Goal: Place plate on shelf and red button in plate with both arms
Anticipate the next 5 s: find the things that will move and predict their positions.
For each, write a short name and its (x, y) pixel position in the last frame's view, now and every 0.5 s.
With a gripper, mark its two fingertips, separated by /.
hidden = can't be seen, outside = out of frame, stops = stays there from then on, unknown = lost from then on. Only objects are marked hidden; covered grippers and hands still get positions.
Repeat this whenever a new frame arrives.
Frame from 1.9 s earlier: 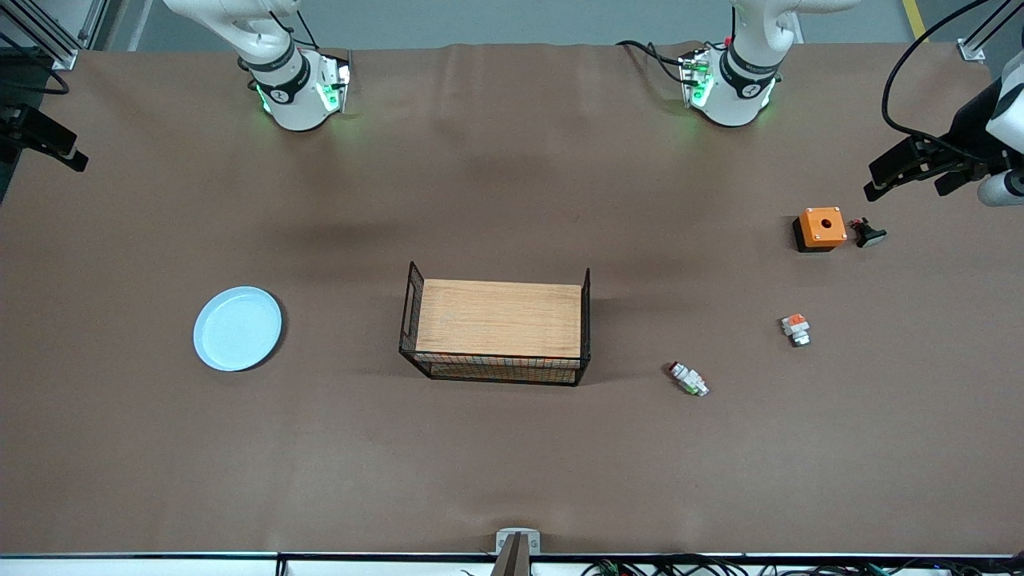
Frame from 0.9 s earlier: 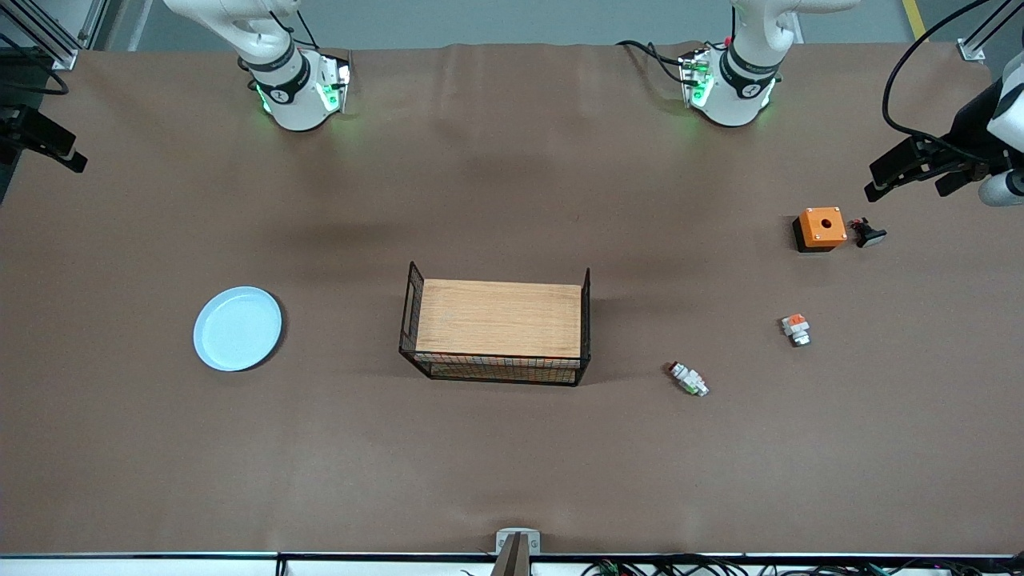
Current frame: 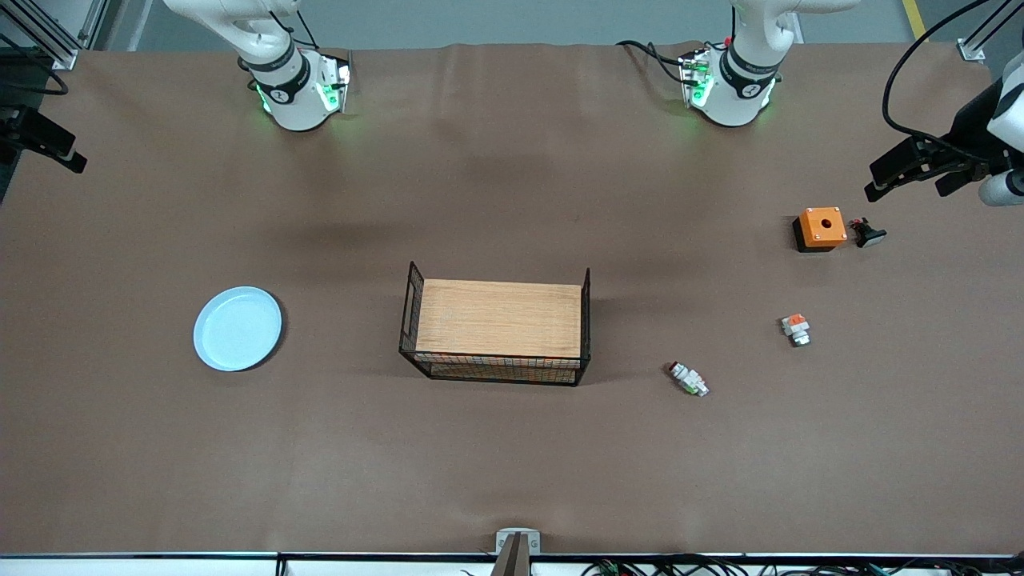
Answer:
robot's right gripper: (15, 159)/(81, 167) (15, 159)/(81, 167) (14, 159)/(81, 167) (14, 160)/(80, 168) (18, 161)/(84, 169) (21, 164)/(87, 171) (22, 165)/(88, 172) (13, 168)/(80, 176) (92, 228)/(148, 234) (173, 277)/(222, 279) (228, 319)/(271, 321)

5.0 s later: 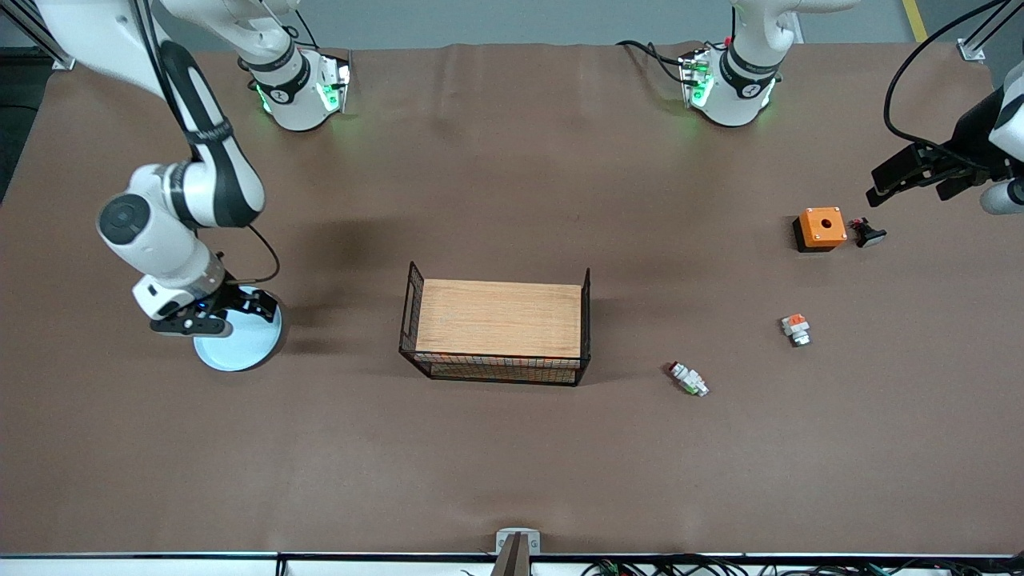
light blue plate: (238, 328) (238, 328) (240, 329) (243, 332) (250, 312) (317, 280) (407, 251) (474, 248) (490, 258) (499, 270) (501, 280)
robot's left gripper: (871, 202)/(936, 196) (855, 225)/(917, 218) (844, 248)/(902, 235) (833, 279)/(883, 257) (814, 302)/(862, 279) (776, 324)/(822, 303) (756, 336)/(801, 316) (738, 360)/(780, 340) (733, 381)/(765, 354) (714, 389)/(746, 363) (692, 390)/(725, 366)
robot's right gripper: (224, 317)/(268, 318) (249, 324)/(290, 326) (273, 325)/(292, 325) (277, 325)/(280, 324) (281, 284)/(283, 283) (351, 231)/(352, 229) (425, 195)/(426, 193) (485, 194)/(485, 193) (502, 207)/(503, 205) (511, 228)/(512, 227) (515, 239)/(515, 237)

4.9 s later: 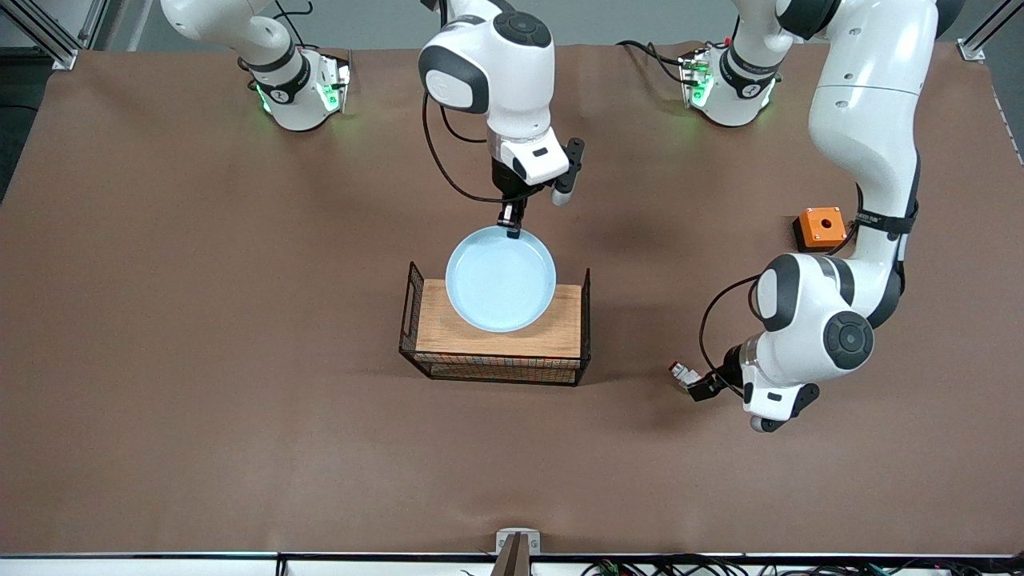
light blue plate: (501, 278) (502, 286) (502, 294) (499, 301) (496, 307) stops
red button with white-green body: (688, 379) (688, 379) (688, 379) (688, 379) (688, 379) (691, 376) (699, 368) (707, 359) (722, 323) (703, 285) (675, 253)
robot's left gripper: (692, 389)/(726, 365) (681, 400)/(712, 374) (670, 393)/(701, 368) (669, 391)/(698, 367) (673, 388)/(692, 372) (677, 385)/(688, 375) (680, 381)/(691, 372) (692, 369)/(705, 360) (711, 331)/(725, 321) (688, 289)/(705, 278) (664, 256)/(681, 245)
robot's right gripper: (513, 236)/(514, 235) (517, 249)/(517, 247) (516, 253)/(516, 252) (513, 261)/(514, 260) (513, 265)/(513, 263) (506, 276)/(510, 266) (502, 282)/(521, 249) (419, 261)/(459, 226) (278, 241)/(337, 219) (134, 244)/(202, 237) (60, 188)/(132, 191)

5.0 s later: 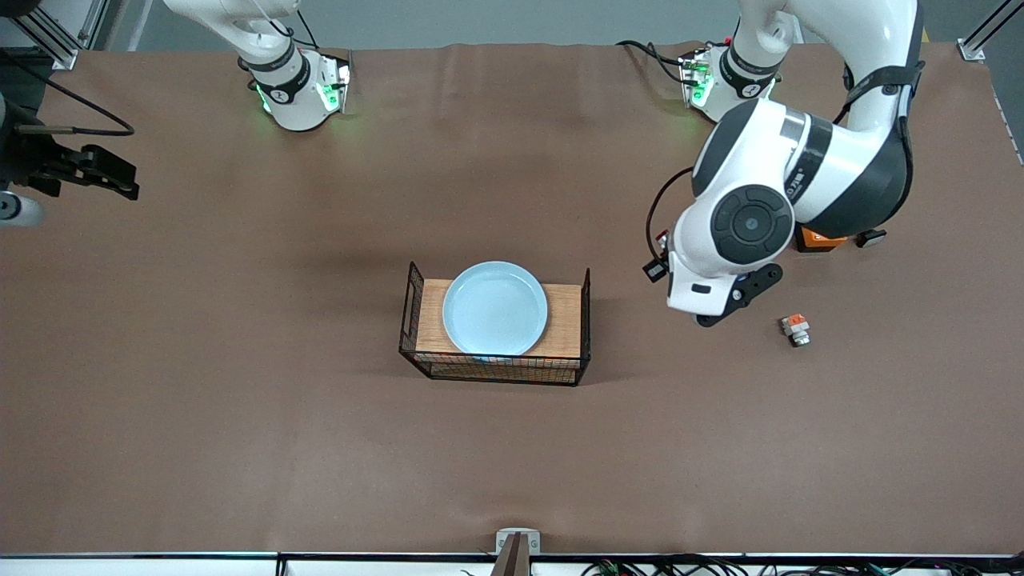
red button with white-green body: (675, 253) hidden hidden hidden (566, 268) (529, 297) (516, 316) (501, 321) (492, 318) stops
robot's left gripper: (666, 258)/(682, 247) (643, 241)/(659, 229) (611, 226)/(626, 213) (586, 240)/(599, 225) (556, 275)/(565, 258) (520, 310)/(527, 293) (515, 336)/(521, 320) (489, 332)/(495, 317) (484, 328)/(490, 314) stops
robot's right gripper: (63, 190)/(135, 193) (30, 163)/(99, 169) (28, 162)/(95, 169) (35, 161)/(100, 166) stops

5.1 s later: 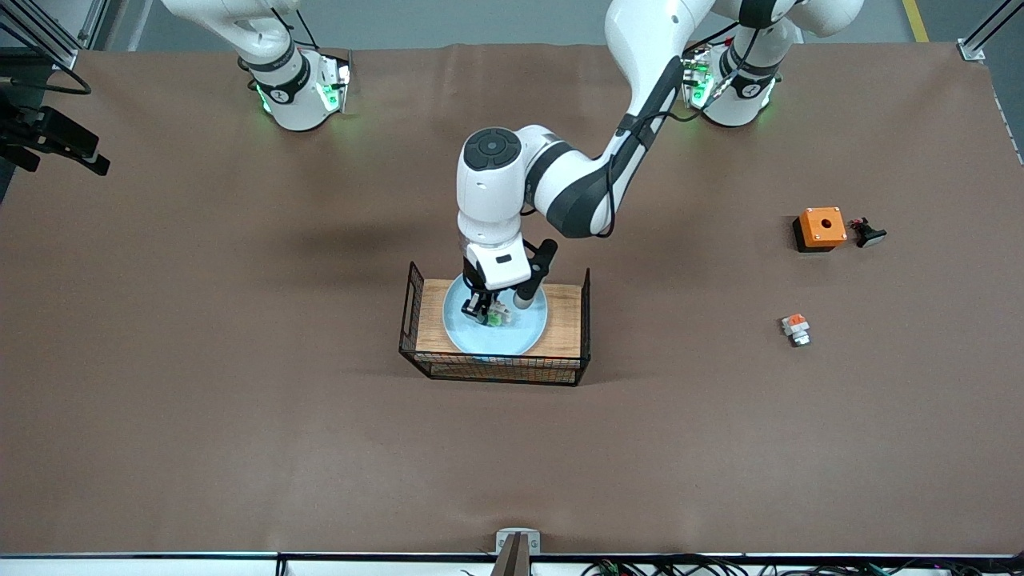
robot's left gripper: (481, 321)/(488, 308) (479, 323)/(489, 305) (475, 327)/(496, 290) (510, 296)/(536, 254) (600, 273)/(633, 227) (726, 245)/(773, 204) (855, 240)/(912, 212) (883, 196)/(945, 177) (901, 162)/(961, 150) (868, 142)/(926, 133) (876, 140)/(935, 131)

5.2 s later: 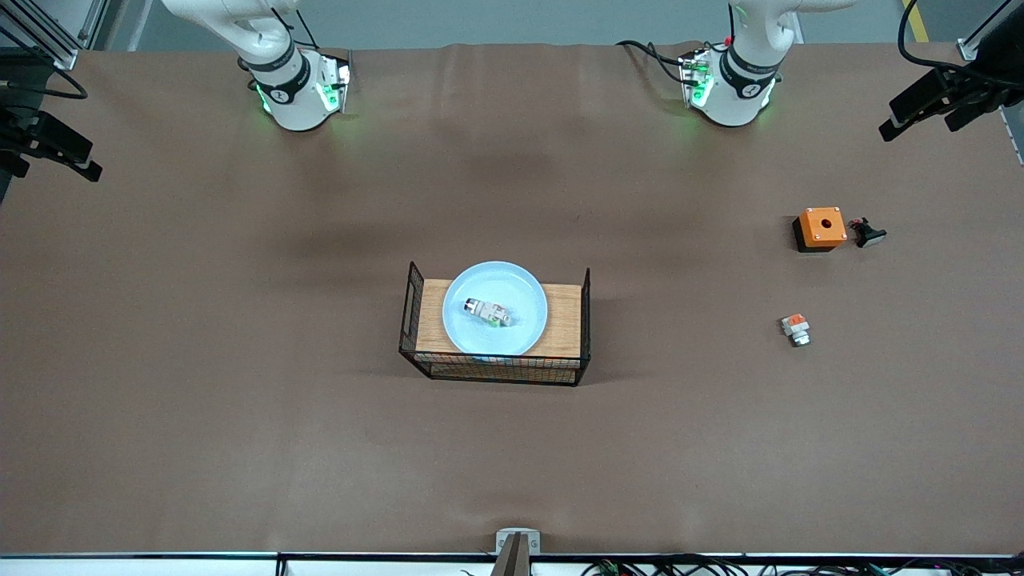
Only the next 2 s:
robot's left gripper: (883, 137)/(944, 128) (870, 174)/(928, 163) (874, 194)/(933, 183) (881, 191)/(943, 181) (879, 188)/(944, 186)

